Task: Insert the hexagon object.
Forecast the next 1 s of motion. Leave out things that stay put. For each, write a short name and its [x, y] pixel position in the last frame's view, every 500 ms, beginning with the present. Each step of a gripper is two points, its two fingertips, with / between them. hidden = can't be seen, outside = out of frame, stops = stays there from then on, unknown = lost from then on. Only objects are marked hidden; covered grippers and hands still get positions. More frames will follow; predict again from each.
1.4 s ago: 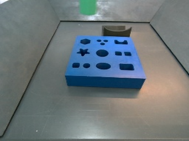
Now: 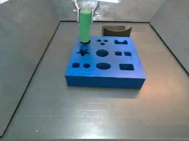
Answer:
robot gripper: [78, 22]/[92, 23] [77, 26]/[90, 26] [78, 24]/[91, 25]

